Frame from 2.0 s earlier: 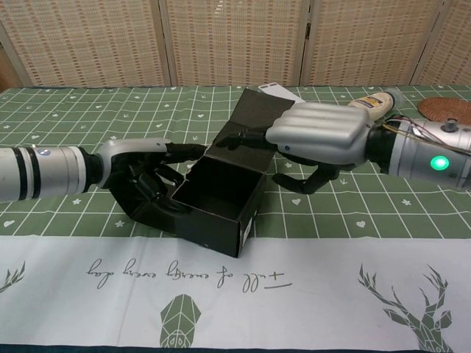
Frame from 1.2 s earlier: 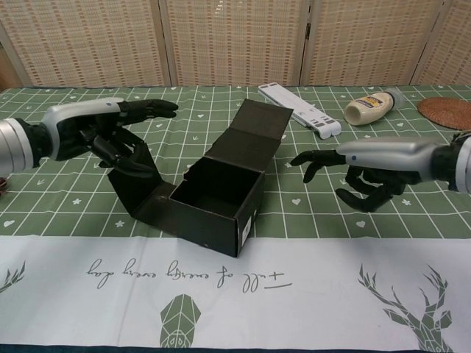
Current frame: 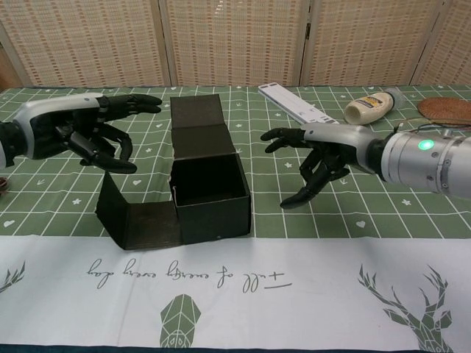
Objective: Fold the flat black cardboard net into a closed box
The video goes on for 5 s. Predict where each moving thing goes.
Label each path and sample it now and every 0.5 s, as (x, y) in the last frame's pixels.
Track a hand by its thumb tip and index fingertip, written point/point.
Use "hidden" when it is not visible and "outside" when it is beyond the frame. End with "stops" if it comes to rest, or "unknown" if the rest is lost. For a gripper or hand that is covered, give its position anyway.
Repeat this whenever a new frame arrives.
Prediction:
black cardboard box: (195, 185) (195, 185) (192, 182) (195, 165) (243, 107) (274, 77) (263, 90) (252, 98) (244, 110) (243, 121) (243, 137)
left robot hand: (137, 169)/(162, 101) (130, 167)/(155, 98) (118, 157)/(141, 89) (101, 137)/(119, 71) (77, 111)/(76, 26) (82, 101)/(71, 1) (139, 96)/(125, 0) (164, 92)/(159, 0) (180, 96)/(191, 0) (191, 118)/(218, 28) (204, 144)/(236, 67)
right robot hand: (280, 205)/(261, 138) (252, 219)/(245, 152) (230, 217)/(231, 154) (224, 201)/(232, 143) (268, 140)/(283, 101) (293, 107)/(316, 87) (283, 123)/(306, 96) (268, 133)/(291, 99) (256, 148)/(277, 107) (253, 159)/(271, 113) (255, 176)/(267, 126)

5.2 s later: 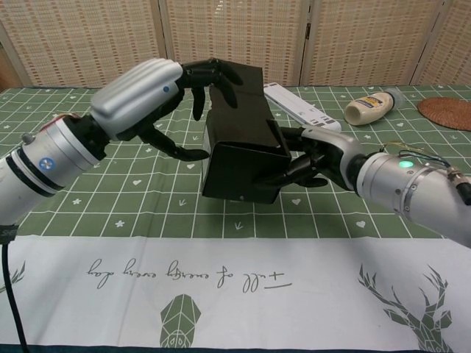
black cardboard box: (243, 144) (241, 162) (238, 166) (235, 171) (237, 173) (237, 176) stops
left robot hand: (209, 154)/(242, 83) (208, 186)/(240, 132) (199, 194)/(232, 141) (197, 202)/(230, 151) (202, 209)/(235, 157) (205, 215)/(237, 164) (208, 220)/(239, 174) (210, 222)/(240, 183) (211, 224)/(242, 187) (211, 225)/(242, 190) (210, 226)/(241, 192)
right robot hand: (255, 183)/(265, 132) (252, 201)/(260, 149) (249, 208)/(258, 154) (252, 211)/(258, 156) (251, 213)/(257, 157) (252, 217)/(256, 159) (253, 220)/(256, 160) stops

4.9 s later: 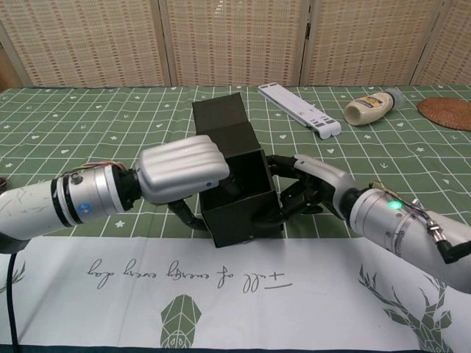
black cardboard box: (237, 178) (239, 176) (245, 168) (249, 160) (245, 159) (238, 165) (237, 168) (237, 168) (237, 168) (237, 168) (241, 165)
left robot hand: (210, 226)/(241, 192) (209, 223)/(241, 182) (204, 215)/(244, 155) (190, 201)/(241, 126) (159, 189)/(201, 103) (144, 195)/(177, 106) (144, 209)/(172, 126) (168, 214)/(187, 143) (198, 209)/(209, 144) (213, 213)/(217, 150) (223, 207)/(221, 150)
right robot hand: (252, 222)/(256, 160) (254, 218)/(258, 158) (259, 207)/(265, 151) (263, 197)/(270, 144) (259, 196)/(265, 143) (266, 206)/(269, 145) (298, 187)/(295, 119) (335, 105)/(337, 34) (343, 112)/(345, 43) (355, 118)/(358, 51) (361, 127)/(364, 63)

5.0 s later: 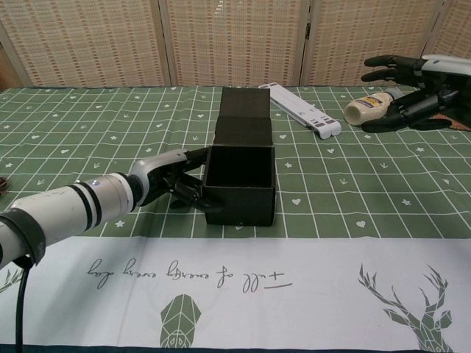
black cardboard box: (241, 165) (238, 160) (248, 166) (260, 160) (245, 175) (228, 172) (218, 174) (216, 175) (217, 182) (217, 182) (218, 177)
left robot hand: (223, 207)/(221, 150) (219, 199)/(217, 149) (215, 213)/(223, 147) (226, 225)/(236, 155) (222, 218)/(229, 155) (208, 203)/(207, 148) (191, 201)/(194, 142) (182, 197)/(185, 136) (146, 196)/(155, 132) (112, 194)/(126, 125) (101, 185)/(113, 116)
right robot hand: (361, 127)/(364, 63) (353, 158)/(356, 101) (304, 156)/(312, 101) (286, 134)/(281, 88) (246, 112)/(253, 59) (230, 129)/(225, 66) (233, 152)/(213, 86) (234, 170)/(205, 105) (235, 192)/(200, 127) (241, 191)/(205, 133) (247, 189)/(214, 145)

